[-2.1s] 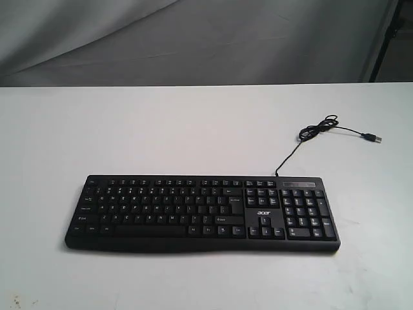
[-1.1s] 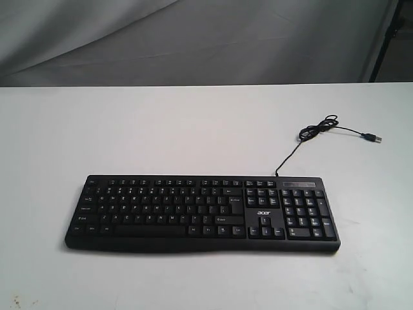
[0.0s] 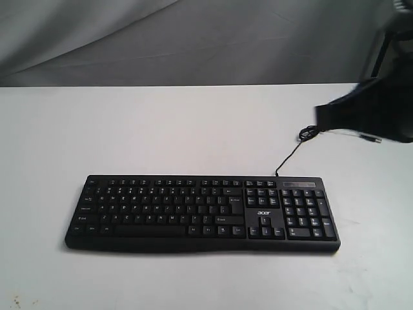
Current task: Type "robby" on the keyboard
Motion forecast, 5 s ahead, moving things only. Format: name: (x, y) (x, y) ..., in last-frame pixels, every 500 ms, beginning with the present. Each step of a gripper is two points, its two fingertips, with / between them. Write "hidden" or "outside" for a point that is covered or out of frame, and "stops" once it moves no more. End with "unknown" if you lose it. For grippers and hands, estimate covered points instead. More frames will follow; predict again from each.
robot's right gripper: (333, 114)/(333, 114) (189, 140)/(189, 140) (147, 168)/(147, 168) (134, 194)/(134, 194) (129, 190)/(129, 190) (134, 194)/(134, 194) (130, 190)/(130, 190) (127, 195)/(127, 195) (129, 196)/(129, 196) (129, 197)/(129, 197) (174, 188)/(174, 188)

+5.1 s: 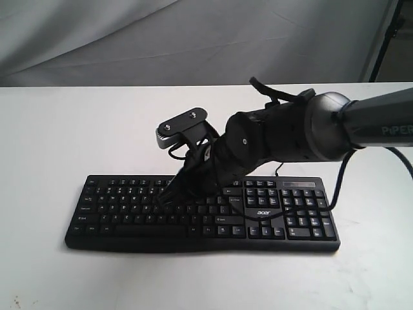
robot's right gripper: (182, 192)/(182, 192) (183, 192)/(183, 192) (183, 195)/(183, 195) (184, 197)/(184, 197) (145, 210)/(145, 210) (144, 212)/(144, 212) (145, 216)/(145, 216) (145, 215)/(145, 215) (146, 218)/(146, 218) (145, 188)/(145, 188) (151, 187)/(151, 187)

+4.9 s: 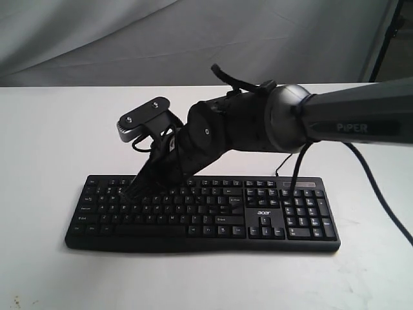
robot's right gripper: (150, 182)/(150, 182) (152, 192)/(152, 192) (151, 192)/(151, 192) (153, 198)/(153, 198) (206, 139)/(206, 139) (296, 130)/(296, 130) outside outside outside outside outside

